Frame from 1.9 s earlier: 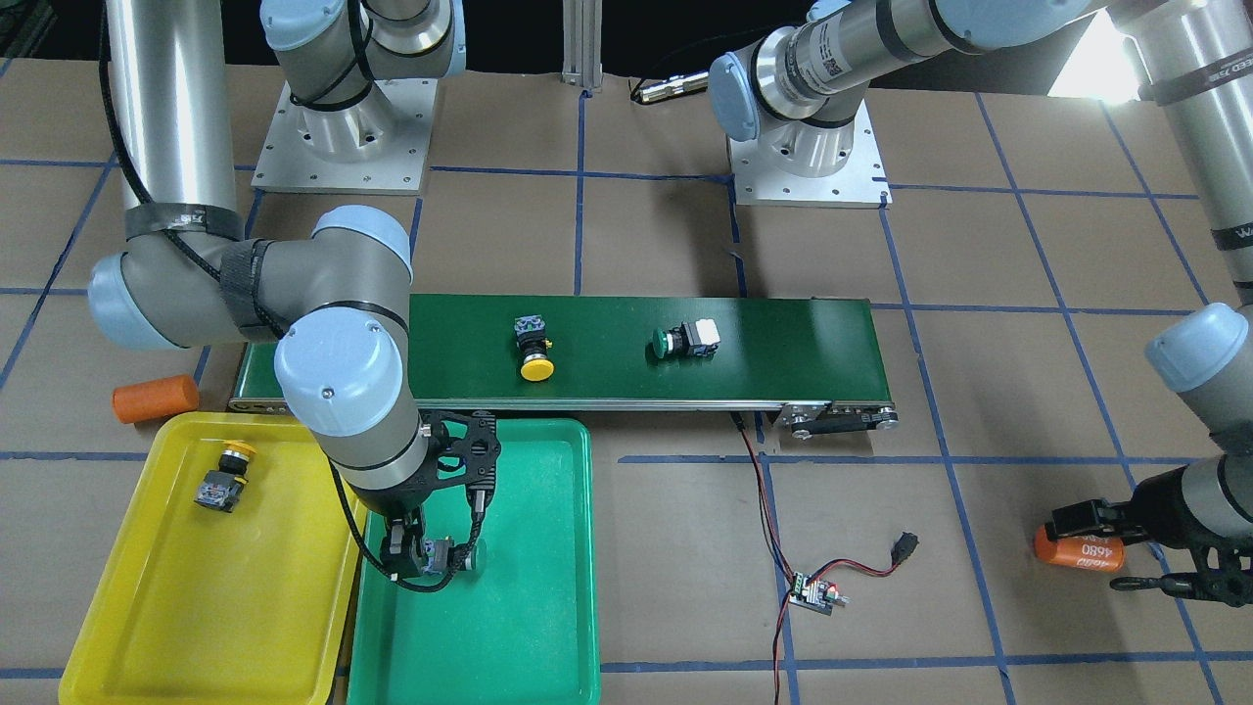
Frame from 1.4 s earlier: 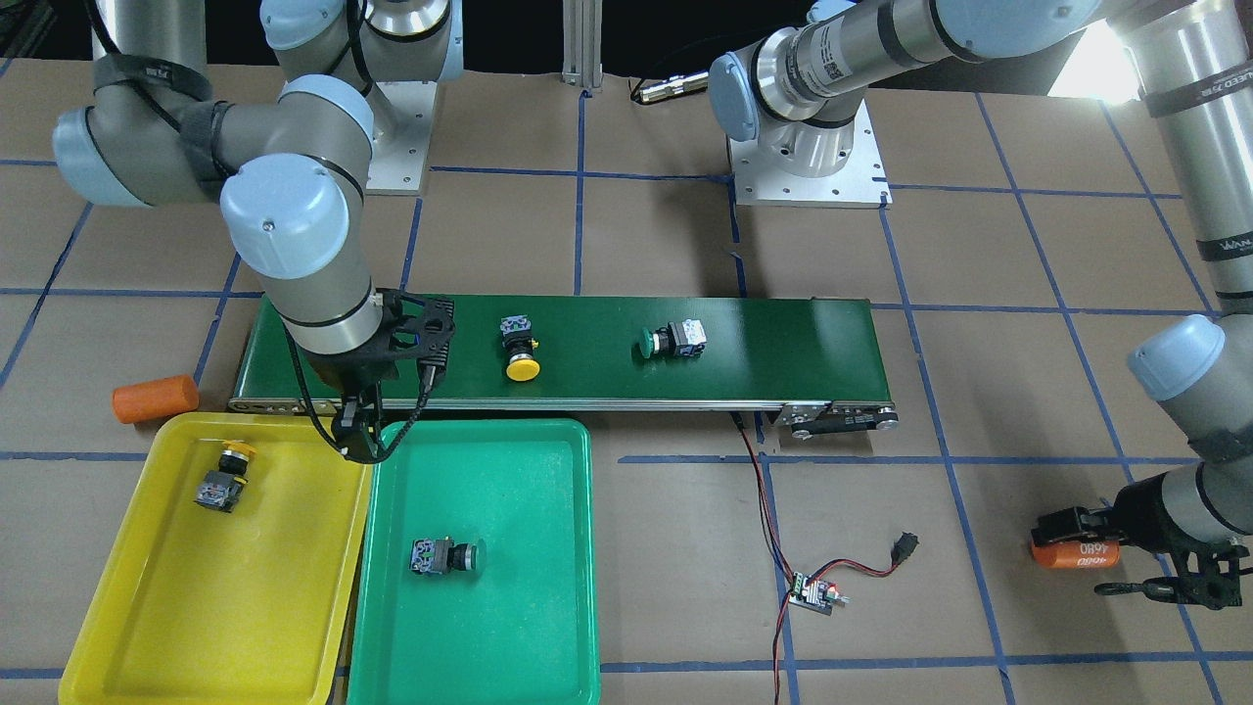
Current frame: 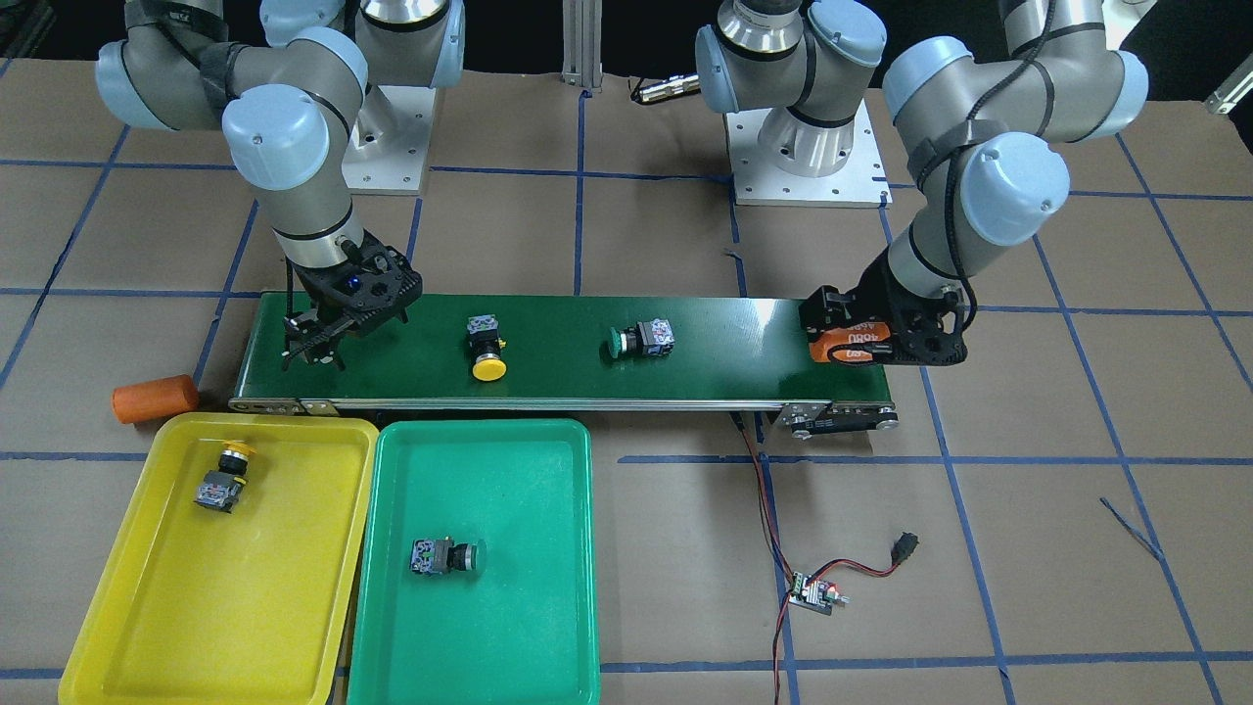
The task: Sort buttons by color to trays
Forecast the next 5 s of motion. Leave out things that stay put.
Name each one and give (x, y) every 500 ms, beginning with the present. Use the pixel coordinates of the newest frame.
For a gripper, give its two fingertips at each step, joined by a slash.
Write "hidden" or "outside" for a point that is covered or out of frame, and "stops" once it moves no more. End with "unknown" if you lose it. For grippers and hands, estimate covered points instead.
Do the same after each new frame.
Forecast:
yellow push button: (486, 349) (473, 349) (461, 349) (448, 349) (435, 351) (417, 372) (400, 393) (351, 457) (293, 530) (282, 538) (271, 546)
green push button: (640, 341) (629, 341) (617, 341) (606, 341) (594, 341) (580, 340) (567, 339) (554, 339) (542, 339) (530, 339) (518, 339)
orange cylinder with white numbers: (850, 343) (830, 341) (811, 339) (798, 339) (786, 339) (772, 339) (759, 339) (747, 339) (736, 339) (724, 339) (713, 339)
robot's left gripper: (874, 340)/(812, 339) (833, 324)/(774, 321) (842, 327)/(777, 323) (854, 320)/(786, 315) (880, 279)/(806, 275) (880, 237)/(801, 232) (908, 218)/(818, 214) (958, 237)/(860, 235) (957, 251)/(859, 243) (953, 262)/(856, 253) (946, 274)/(850, 265)
robot's right gripper: (400, 320)/(343, 362) (406, 330)/(334, 350) (410, 333)/(337, 343) (436, 336)/(365, 341) (458, 333)/(389, 337) (446, 343)/(400, 345) (430, 361)/(397, 363) (367, 460)/(330, 465) (311, 506)/(261, 516) (339, 442)/(260, 471) (392, 334)/(329, 380)

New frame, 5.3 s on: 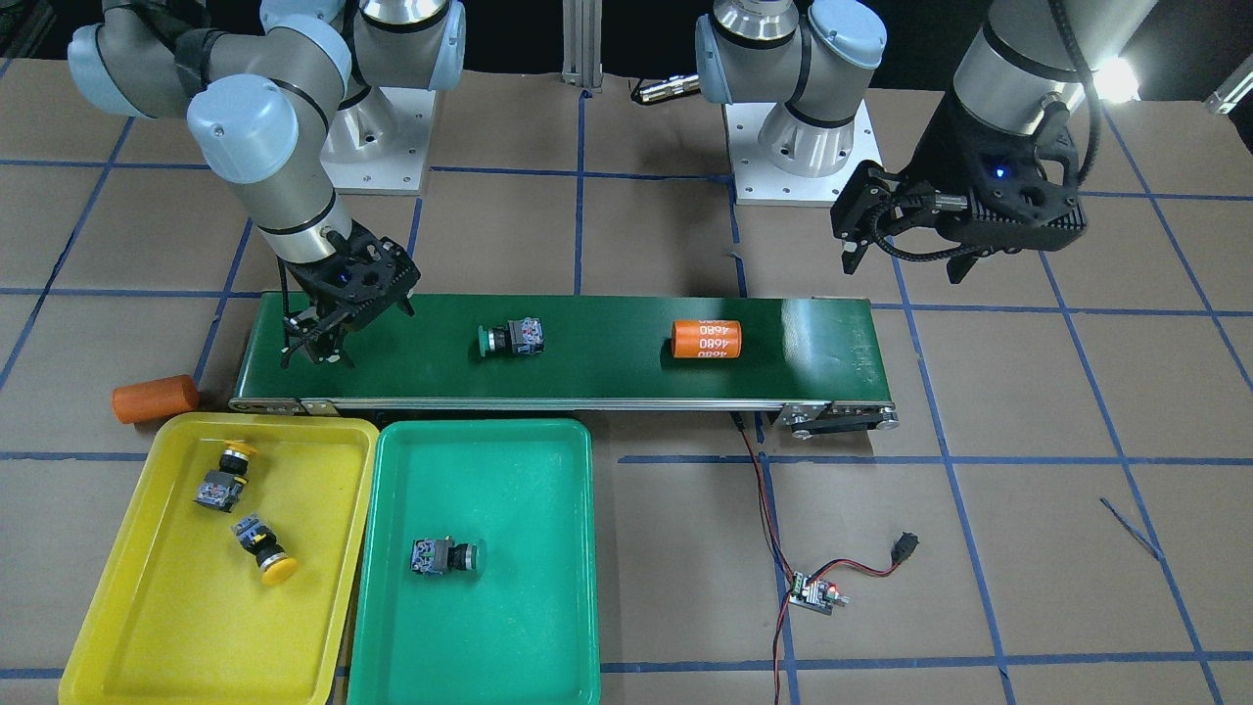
green push button: (511, 339) (499, 339) (488, 340) (478, 343) (468, 346) (461, 394) (454, 450) (448, 503) stops
orange cylinder with white numbers: (707, 339) (695, 339) (683, 339) (672, 339) (660, 339) (647, 339) (633, 339) (620, 339) (606, 339) (590, 338) (575, 337)
robot's right gripper: (407, 314)/(351, 362) (410, 311)/(372, 364) (428, 316)/(402, 369) (463, 327)/(447, 380) (474, 339)/(463, 380) (462, 370)/(455, 394) (460, 444)/(451, 473) (456, 449)/(440, 502) (448, 369)/(426, 437) (417, 181)/(391, 243) (405, 138)/(364, 194)

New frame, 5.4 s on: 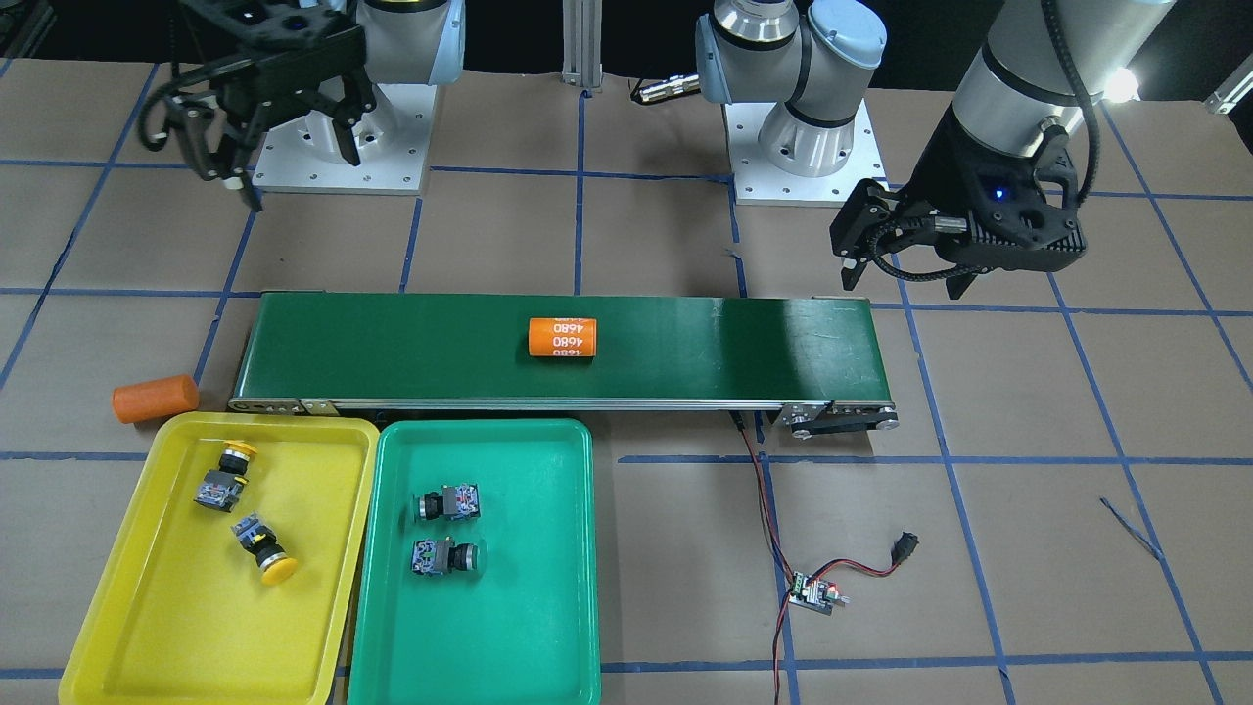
orange cylinder with white numbers: (562, 337) (547, 337) (532, 337) (518, 337) (504, 337) (490, 337) (475, 337) (461, 337) (447, 336) (433, 335) (419, 335)
robot's right gripper: (352, 165)/(263, 206) (332, 180)/(226, 187) (356, 183)/(269, 164) (363, 200)/(274, 179) (384, 195)/(284, 185) (383, 198)/(281, 189) (383, 197)/(282, 189) (382, 196)/(281, 188) (384, 192)/(282, 184) (387, 185)/(285, 178) (391, 183)/(289, 177)

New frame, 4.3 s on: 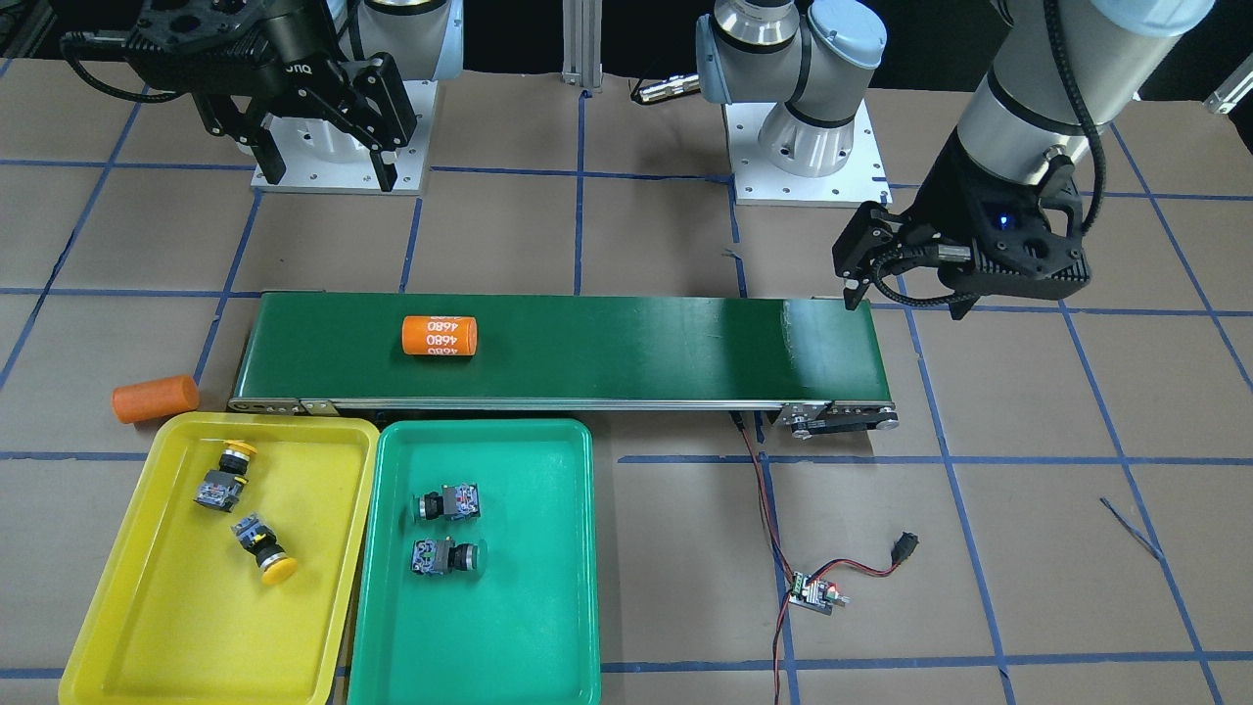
orange cylinder with white numbers: (439, 335) (424, 335) (410, 335) (396, 335) (382, 335) (369, 335) (357, 335) (344, 334) (330, 334) (316, 333) (301, 333)
robot's right gripper: (386, 187)/(284, 180) (390, 183)/(288, 177) (391, 183)/(289, 177) (394, 177)/(292, 172) (403, 168)/(300, 164) stops

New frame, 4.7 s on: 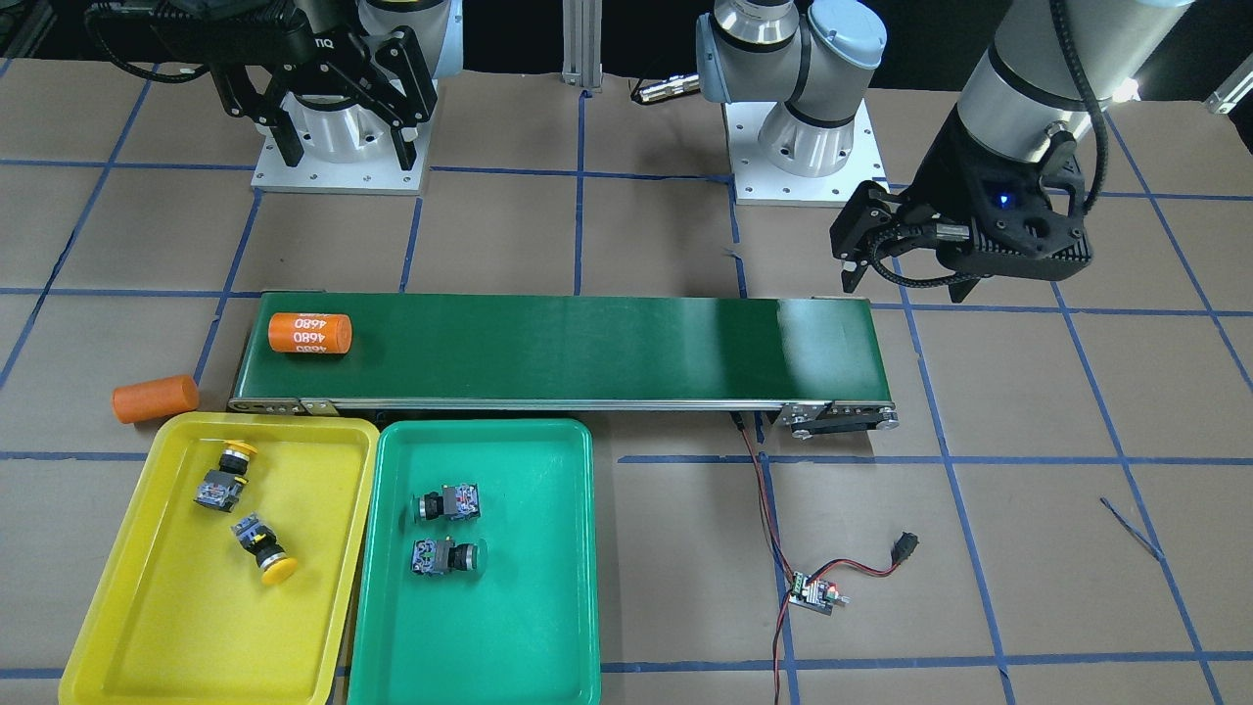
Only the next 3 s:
orange cylinder with white numbers: (309, 333) (295, 333) (280, 333) (264, 333) (247, 333) (220, 335) (176, 343)

